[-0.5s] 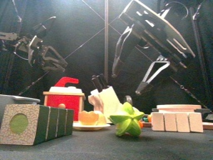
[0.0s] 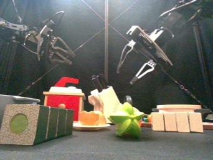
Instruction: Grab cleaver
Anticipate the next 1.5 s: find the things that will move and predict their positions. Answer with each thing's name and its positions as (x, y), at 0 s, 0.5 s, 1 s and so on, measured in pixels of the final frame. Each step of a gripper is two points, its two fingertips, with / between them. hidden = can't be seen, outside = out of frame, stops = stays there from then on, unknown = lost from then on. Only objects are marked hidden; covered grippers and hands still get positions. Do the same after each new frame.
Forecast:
robot's left gripper: (69, 61)/(73, 53) (80, 64)/(85, 58) (91, 74)/(97, 69) (92, 81)/(99, 76)
robot's right gripper: (118, 68)/(132, 81) (121, 74)/(129, 81) (122, 85)/(128, 89) (119, 89)/(125, 93)

